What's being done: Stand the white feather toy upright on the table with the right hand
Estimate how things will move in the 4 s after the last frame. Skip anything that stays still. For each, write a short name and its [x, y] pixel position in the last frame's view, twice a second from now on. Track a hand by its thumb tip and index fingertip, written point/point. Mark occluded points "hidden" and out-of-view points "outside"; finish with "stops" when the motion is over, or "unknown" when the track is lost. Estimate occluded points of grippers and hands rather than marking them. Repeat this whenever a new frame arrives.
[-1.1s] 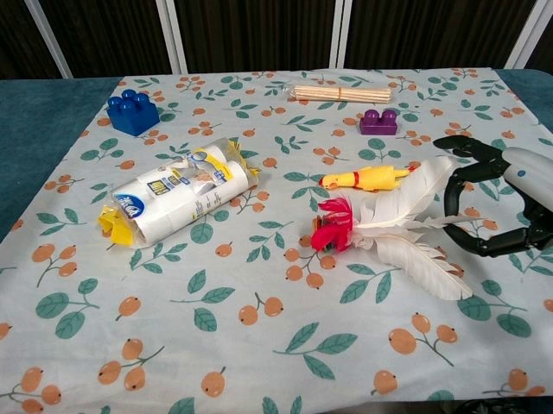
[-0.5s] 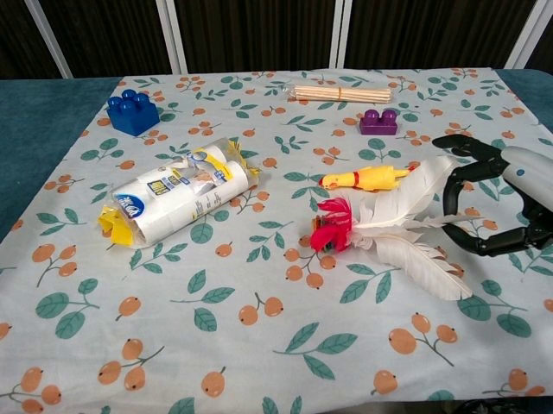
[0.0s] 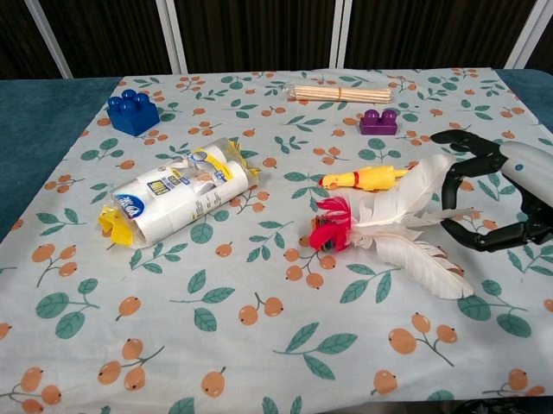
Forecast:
white feather shuttlecock toy: [390, 225] [383, 217] [397, 197] [407, 184] [401, 179] [387, 175] stops
right robot hand: [442, 222]/[448, 214] [425, 202]/[431, 192] [427, 162]/[432, 154] [424, 146]/[428, 139] [402, 159]/[391, 134] [382, 174]/[344, 97] [379, 168]/[335, 57] outside outside

